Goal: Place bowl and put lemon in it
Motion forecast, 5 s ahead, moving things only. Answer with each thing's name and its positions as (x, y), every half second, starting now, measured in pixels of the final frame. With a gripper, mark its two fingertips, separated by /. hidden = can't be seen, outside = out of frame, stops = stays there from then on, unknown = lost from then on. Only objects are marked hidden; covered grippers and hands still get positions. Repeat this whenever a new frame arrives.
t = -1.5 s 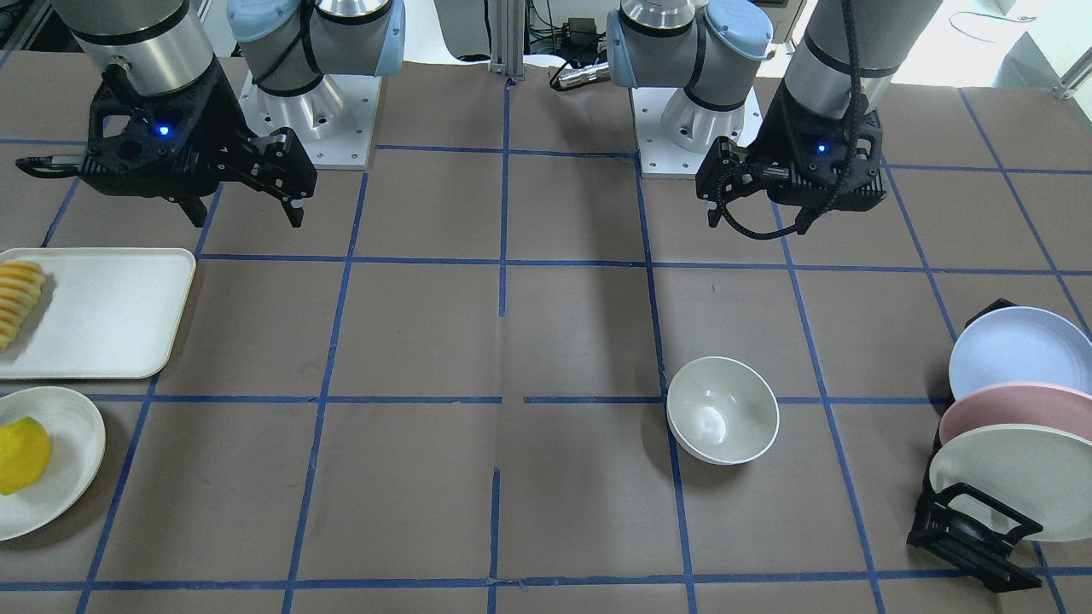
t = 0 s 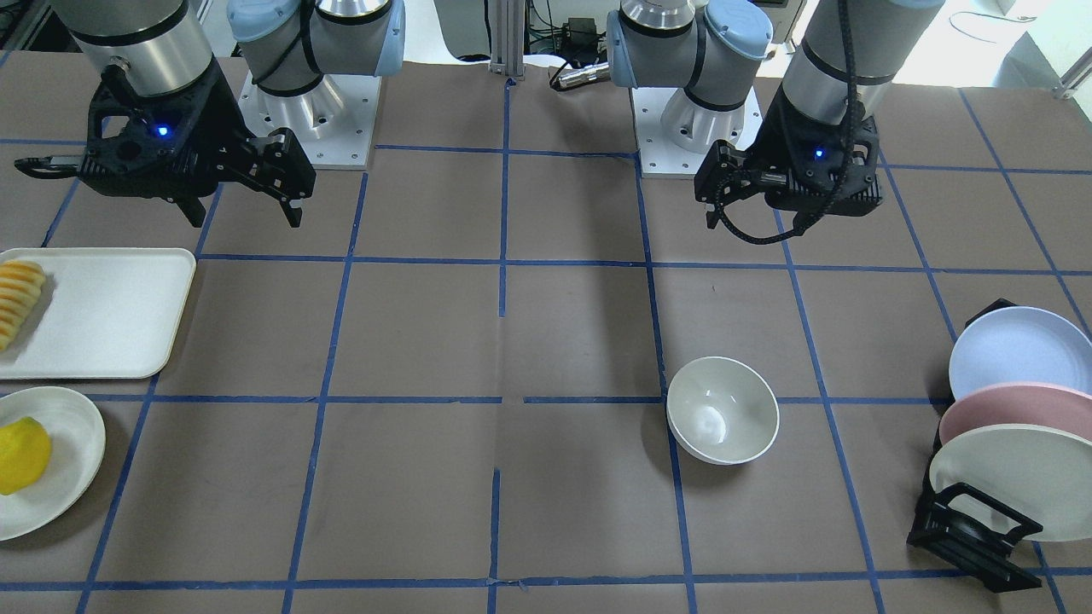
white bowl: (722, 411) (722, 411) (722, 411) (722, 411) (722, 411) (722, 411) (722, 411) (685, 404) (646, 396) (596, 388) (534, 379)
yellow lemon: (19, 455) (19, 455) (19, 455) (19, 455) (19, 455) (19, 455) (19, 455) hidden hidden hidden (77, 252)
robot's left gripper: (792, 231)/(713, 225) (795, 233)/(716, 227) (830, 260)/(753, 258) (863, 350)/(790, 346) (831, 412)/(765, 404) (801, 435)/(741, 426) (781, 443)/(738, 436) (762, 452)/(762, 452) (737, 432)/(737, 432) (610, 390)/(610, 390) (555, 386)/(555, 386)
robot's right gripper: (296, 221)/(208, 221) (296, 221)/(208, 221) (218, 238)/(127, 242) (59, 310)/outside (28, 379)/outside (53, 428)/outside (52, 437)/outside (39, 437)/outside (0, 348)/outside outside (60, 244)/(10, 243)

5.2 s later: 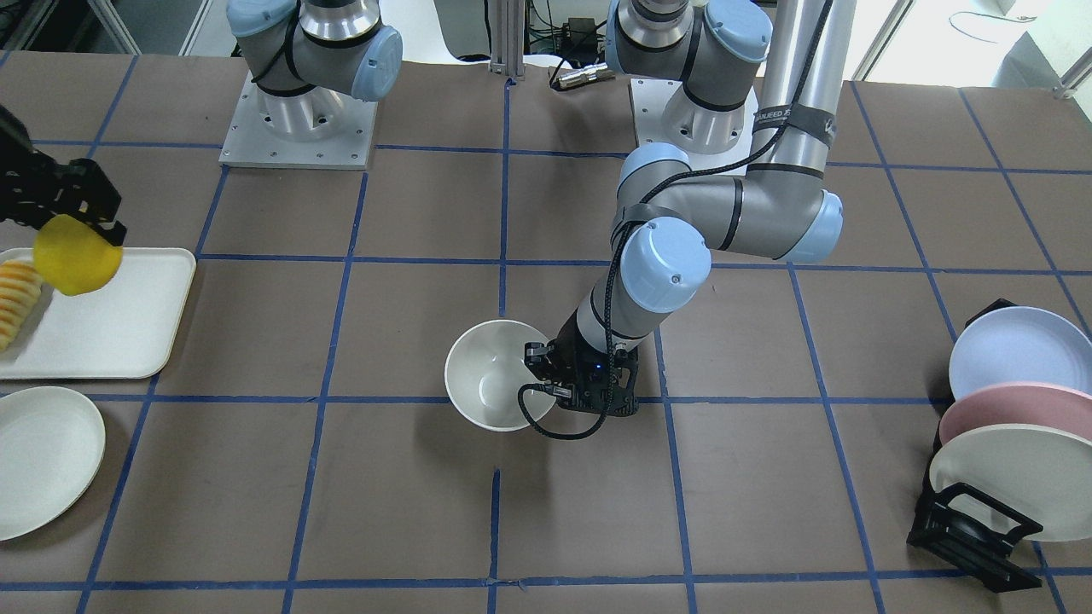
yellow lemon: (77, 252) (178, 250) (279, 250) (359, 292) (439, 334) (483, 369) (502, 399) (506, 393) stops
robot's left gripper: (549, 387)/(549, 387) (552, 396)/(552, 396) (592, 398)/(545, 393) (690, 368)/(616, 359) (776, 279)/(696, 269) (803, 238)/(725, 231) (816, 233)/(739, 229) (785, 240)/(707, 233) stops
robot's right gripper: (122, 239)/(72, 238) (259, 234)/(209, 231) (312, 236)/(262, 234) (347, 258)/(298, 257) (480, 319)/(436, 318) (524, 367)/(483, 368) (525, 385)/(487, 385) (530, 385)/(482, 385) (537, 371)/(470, 372) (497, 276)/(417, 277) (423, 224)/(338, 223)

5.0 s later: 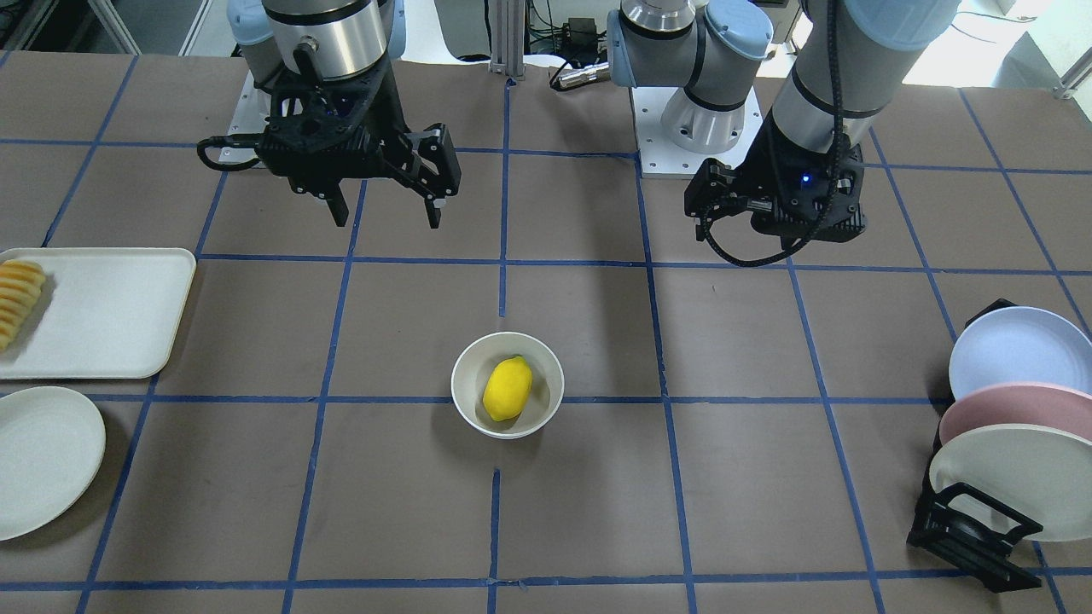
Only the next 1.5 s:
robot's right gripper: (429, 224)/(345, 222) (302, 213)/(211, 216) (287, 199)/(196, 203) (286, 199)/(195, 202)

